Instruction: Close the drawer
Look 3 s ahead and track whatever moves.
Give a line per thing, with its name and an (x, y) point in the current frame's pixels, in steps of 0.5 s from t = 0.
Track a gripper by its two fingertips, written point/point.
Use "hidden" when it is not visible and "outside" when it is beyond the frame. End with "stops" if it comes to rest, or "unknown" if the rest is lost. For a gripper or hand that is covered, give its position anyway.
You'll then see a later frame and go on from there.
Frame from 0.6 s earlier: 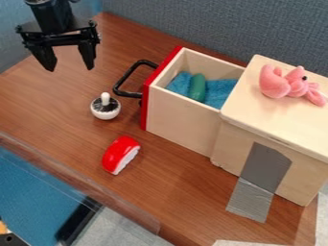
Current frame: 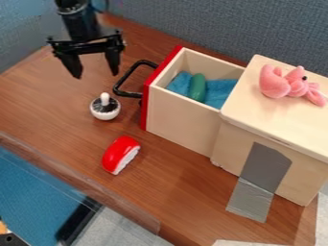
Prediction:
wooden drawer with red front: (188, 103) (192, 104) (197, 106) (204, 108) (222, 115) (240, 122) (258, 128)
black robot gripper: (78, 78)/(115, 75) (97, 82)/(126, 81) (117, 87)/(136, 86) (134, 90)/(148, 90) (144, 85)/(164, 86) (153, 80)/(180, 81) (162, 74)/(197, 77)

